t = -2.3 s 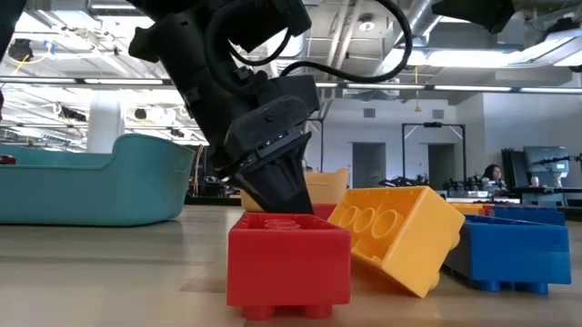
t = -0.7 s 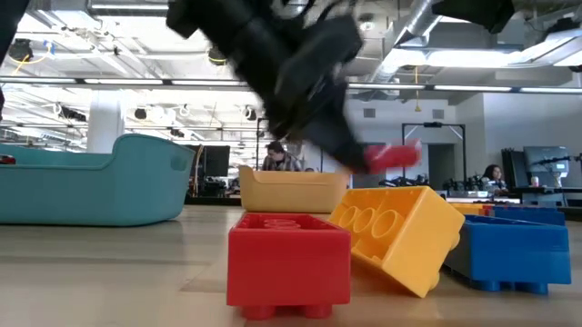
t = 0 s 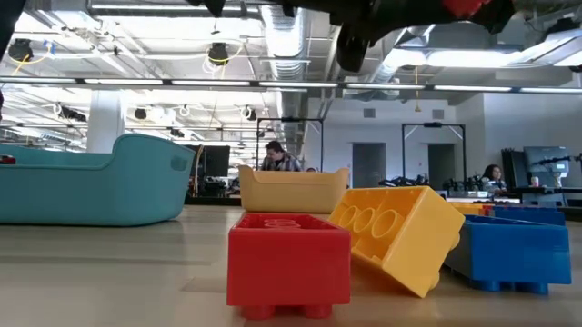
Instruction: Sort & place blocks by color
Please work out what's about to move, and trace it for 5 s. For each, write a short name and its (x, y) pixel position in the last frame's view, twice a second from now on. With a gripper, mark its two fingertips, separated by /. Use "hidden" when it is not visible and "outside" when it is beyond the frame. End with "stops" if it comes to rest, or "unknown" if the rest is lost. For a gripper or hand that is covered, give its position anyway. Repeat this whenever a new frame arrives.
robot's left gripper: (472, 5)/outside outside outside outside outside outside (436, 24)/outside (324, 21)/outside (285, 24)/outside stops

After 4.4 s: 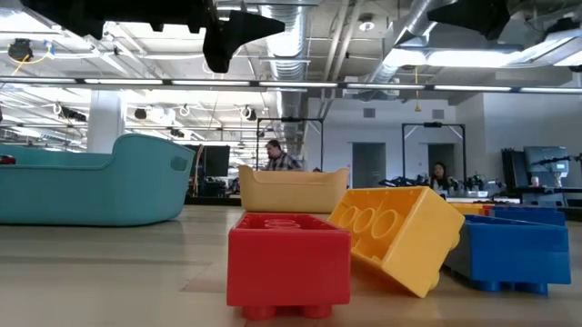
yellow block: (465, 211) (465, 211) (465, 211) (465, 211) (465, 211) (465, 211) (465, 211) (465, 211) (465, 211) (465, 211) (457, 202)
robot's left gripper: (285, 24)/outside (284, 27)/outside (284, 34)/outside (281, 48)/(286, 8) (272, 77)/(283, 45) (274, 80)/(284, 50) (274, 80)/(284, 50) (273, 81)/(284, 51) (272, 84)/(283, 54) (273, 85)/(282, 52) (274, 81)/(284, 49)
robot's right gripper: outside/(428, 17) outside/(427, 11) outside outside outside/(424, 1) outside/(415, 36) (439, 112)/(462, 129) (452, 159)/(478, 160) (446, 197)/(469, 192) (454, 217)/(478, 211) (454, 221)/(469, 220)

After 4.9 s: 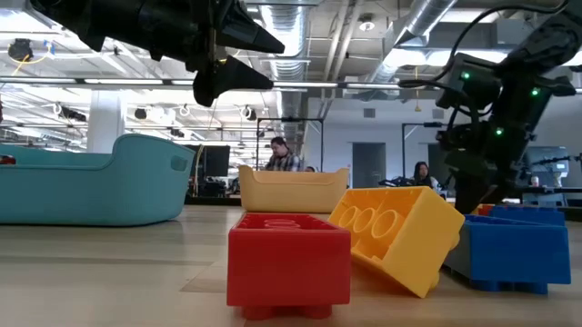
yellow block: (465, 211) (427, 165) (387, 126) (348, 119) hidden hidden hidden hidden hidden hidden hidden
robot's left gripper: (273, 83)/(284, 51) (275, 80)/(285, 46) (275, 80)/(285, 45) (275, 82)/(286, 48) (276, 81)/(286, 46) (276, 81)/(286, 46) (279, 75)/(286, 37) (290, 50)/(294, 7) (289, 49)/(294, 6) (287, 54)/(291, 14) (260, 49)/(254, 5)
robot's right gripper: (455, 222)/(473, 220) (442, 202)/(450, 203) (371, 111)/(376, 119) (325, 115)/(332, 123) (307, 126)/(318, 136) (306, 124)/(317, 136) (302, 101)/(308, 119) (337, 42)/(343, 62) (360, 35)/(366, 53) (360, 35)/(366, 53) outside/(374, 25)

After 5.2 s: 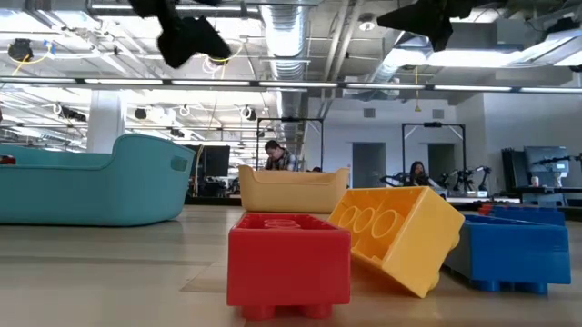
robot's left gripper: (235, 52)/(227, 7) (156, 52)/outside (146, 124)/(41, 63) (9, 154)/outside outside outside outside outside outside outside outside

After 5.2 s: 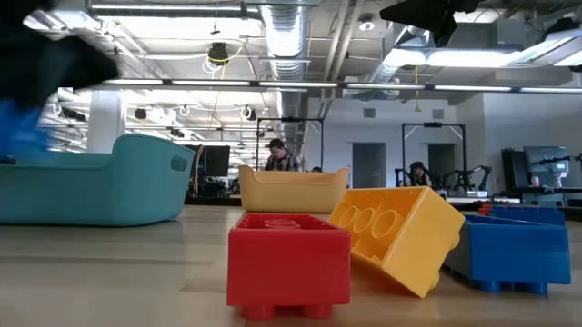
blue block: (7, 129) (74, 82) (96, 92) hidden hidden hidden hidden hidden hidden hidden hidden
robot's left gripper: outside (120, 51)/(105, 41) (118, 108)/(109, 99) (109, 123)/(97, 112) (122, 86)/(95, 45) (102, 39)/outside outside outside outside outside outside

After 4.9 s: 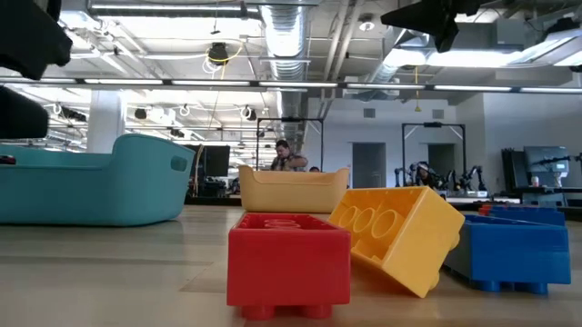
yellow block: hidden hidden (285, 20) (304, 116) hidden hidden hidden hidden hidden hidden hidden
robot's left gripper: outside outside (285, 27)/(286, 20) (304, 121)/(307, 115) (301, 133)/(309, 124) (280, 48)/(285, 34) outside outside (228, 11)/outside (198, 36)/(191, 23) (196, 30)/(189, 16)
robot's right gripper: outside/(380, 22) outside/(379, 25) (377, 7)/(379, 35) (378, 11)/(380, 38) (378, 11)/(380, 37) (379, 15)/(381, 41) (376, 21)/(380, 47) (360, 60)/(368, 80) (348, 91)/(358, 107) (404, 116)/(410, 128) (472, 161)/(485, 171)

